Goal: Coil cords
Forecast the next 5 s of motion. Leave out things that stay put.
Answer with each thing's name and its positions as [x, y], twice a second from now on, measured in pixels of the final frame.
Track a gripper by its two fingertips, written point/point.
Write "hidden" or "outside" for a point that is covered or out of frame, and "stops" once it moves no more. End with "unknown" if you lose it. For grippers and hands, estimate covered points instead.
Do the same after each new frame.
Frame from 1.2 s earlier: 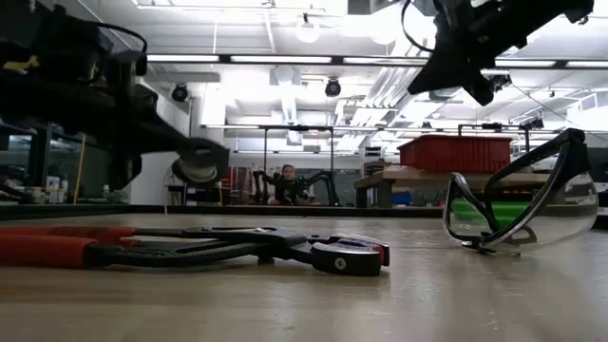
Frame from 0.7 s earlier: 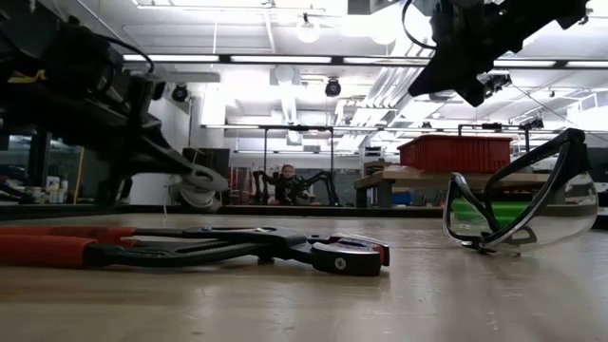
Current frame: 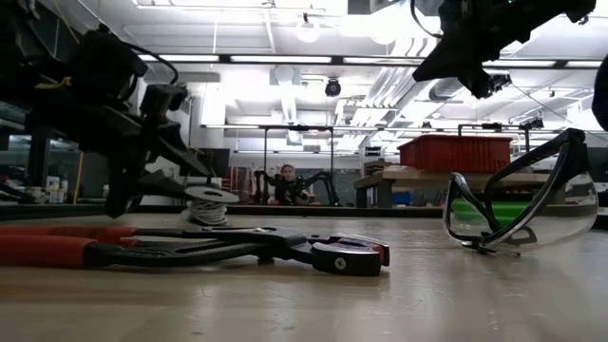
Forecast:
spool of white cord: [208, 206] [201, 213] [197, 214] [203, 214] stops
left gripper: [213, 177]/[197, 198] [202, 187]/[187, 208] [192, 193]/[182, 215] [208, 119]/[203, 143] [189, 83]/[192, 101] [165, 94]/[169, 110] [145, 149]/[143, 153] [140, 165]/[137, 169] stops
right gripper: [412, 75]/[415, 80] [421, 74]/[424, 79] [422, 76]/[425, 81] [420, 79]/[423, 84] [416, 80]/[419, 84] [413, 69]/[416, 74] [432, 60]/[434, 65] [468, 30]/[470, 35] [469, 56]/[470, 61] [469, 82]/[471, 87] [470, 103]/[472, 107]

